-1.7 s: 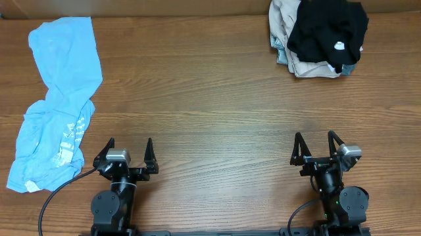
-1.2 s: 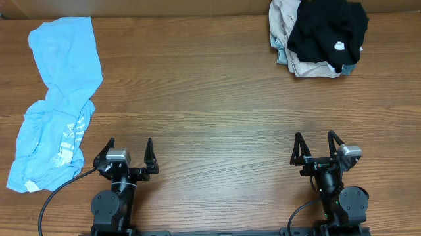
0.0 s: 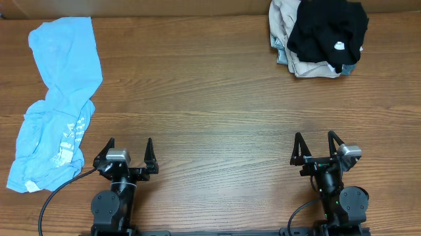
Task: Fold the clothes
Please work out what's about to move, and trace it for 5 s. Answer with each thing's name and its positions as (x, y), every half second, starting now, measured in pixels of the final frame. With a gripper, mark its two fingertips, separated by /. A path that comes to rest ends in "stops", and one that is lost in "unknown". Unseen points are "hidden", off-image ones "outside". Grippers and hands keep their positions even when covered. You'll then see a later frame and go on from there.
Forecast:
robot's left gripper: (115, 139)/(149, 138) (115, 139)/(149, 138) (115, 139)/(149, 138) (115, 139)/(149, 138) (115, 139)/(149, 138) (115, 139)/(149, 138) (115, 139)/(149, 138) (115, 139)/(149, 138) (115, 139)/(149, 138) (114, 139)/(149, 139) (86, 138)/(130, 138)
robot's right gripper: (297, 134)/(329, 132) (297, 134)/(329, 132) (297, 134)/(329, 132) (298, 134)/(329, 132) (298, 134)/(329, 132) (298, 134)/(329, 132) (297, 134)/(329, 132) (297, 134)/(329, 132) (297, 134)/(329, 132) (298, 133)/(329, 132) (298, 134)/(331, 123)

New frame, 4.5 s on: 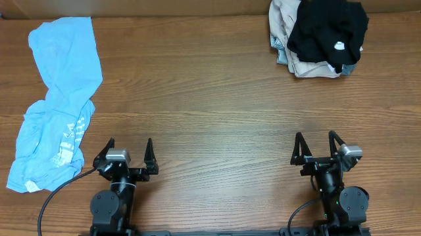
light blue T-shirt: (58, 105) (58, 105) (58, 105) (58, 105) (58, 105) (58, 105) (58, 105) (60, 104) (74, 100) (103, 100) (158, 79)
robot's left gripper: (114, 139)/(149, 139) (86, 138)/(130, 138) (86, 130)/(131, 129) (94, 130)/(136, 129) (95, 126)/(134, 124) (59, 129)/(90, 116) (73, 110)/(89, 106) (86, 114)/(98, 112) (109, 108)/(109, 107) (128, 92)/(128, 92) (165, 24)/(165, 24)
robot's right gripper: (298, 133)/(329, 132) (298, 134)/(331, 123) (299, 136)/(333, 119) (275, 99)/(301, 96) (264, 104)/(287, 105) (266, 105)/(290, 106) (267, 104)/(290, 106) (267, 104)/(290, 106) (269, 107)/(292, 109) (269, 108)/(293, 110) (258, 106)/(279, 107)

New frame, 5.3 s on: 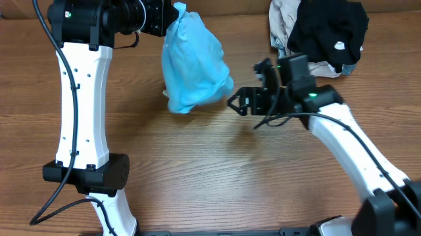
light blue T-shirt: (195, 64) (185, 68) (191, 72) (189, 67) (179, 80) (182, 94) (187, 118) (178, 138) (196, 134) (213, 144) (213, 144)
robot's left gripper: (175, 14)/(175, 14) (177, 16)/(177, 16) (189, 20)/(189, 20) (161, 11)/(161, 11) (116, 11)/(116, 11) (107, 20)/(108, 20) (97, 100)/(97, 100) (125, 71)/(125, 71) (157, 68)/(163, 69) (114, 74)/(132, 73) (136, 92)/(151, 93)
robot's right gripper: (229, 103)/(250, 103) (193, 112)/(213, 108) (192, 92)/(207, 92) (219, 87)/(219, 87) (255, 91)/(255, 91) (250, 98)/(250, 98) (290, 140)/(290, 140) (262, 113)/(262, 113) (286, 98)/(287, 98) (304, 94)/(307, 95) (293, 91)/(313, 94)

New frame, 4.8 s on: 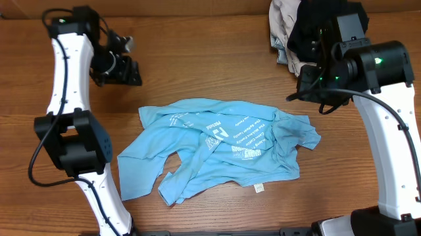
light blue T-shirt: (213, 144) (213, 144) (213, 144) (212, 143) (205, 137) (199, 131) (198, 131) (198, 131) (195, 123) (186, 104) (178, 102)
robot's left gripper: (125, 82)/(141, 82) (138, 98)/(156, 100) (141, 104)/(154, 106) (149, 110)/(149, 110) (131, 70)/(131, 70) (109, 46)/(109, 46) (107, 47)/(107, 47) (105, 46)/(105, 46) (104, 42)/(104, 42) (65, 11)/(65, 11) outside
robot's right gripper: (299, 92)/(311, 94) (287, 91)/(310, 95) (285, 91)/(308, 96) (285, 91)/(308, 95) (283, 90)/(305, 94) (270, 96)/(290, 100) (268, 99)/(286, 102) (284, 93)/(296, 96) (281, 98)/(282, 98) (302, 49)/(302, 49) (339, 46)/(339, 46)

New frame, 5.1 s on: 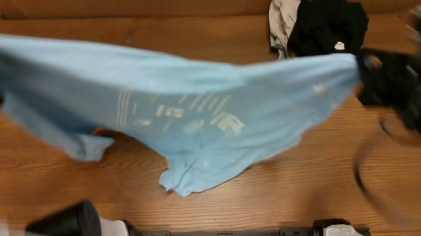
light blue T-shirt: (176, 102) (191, 195) (175, 150) (158, 104) (156, 108) (157, 114) (158, 118) stops
robot's left gripper: outside outside outside (15, 21)/(15, 21) (36, 46)/(36, 46) (39, 72)/(40, 72) (32, 88)/(63, 75) outside/(25, 54) (15, 129)/(56, 111) (39, 149)/(72, 133) (37, 140)/(68, 125)
robot's right gripper: (357, 52)/(357, 52) outside (325, 12)/(325, 12) (263, 6)/(264, 6) (261, 48)/(261, 48) (245, 109)/(245, 109) (240, 108)/(258, 110) (239, 108)/(265, 106) (221, 161)/(246, 159) (215, 167)/(237, 168) (214, 175)/(232, 179)

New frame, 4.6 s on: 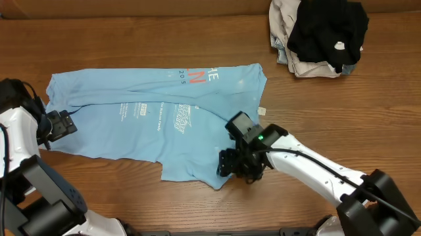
robot's left gripper: (39, 147)/(71, 131) (40, 146)/(70, 130) (32, 164)/(49, 148) (42, 152)/(42, 152) (43, 152)/(43, 152) (49, 152)/(49, 152) (66, 150)/(67, 150) (80, 133)/(80, 133) (77, 134)/(78, 134) (76, 133)/(76, 133) (79, 140)/(80, 140)
robot's right gripper: (218, 173)/(239, 175) (213, 175)/(232, 179) (213, 175)/(230, 179) (213, 173)/(226, 177) (212, 184)/(226, 189) (230, 175)/(230, 175) (255, 150)/(255, 150) (230, 107)/(238, 111) (221, 140)/(232, 143) (221, 146)/(232, 150) (239, 148)/(240, 148)

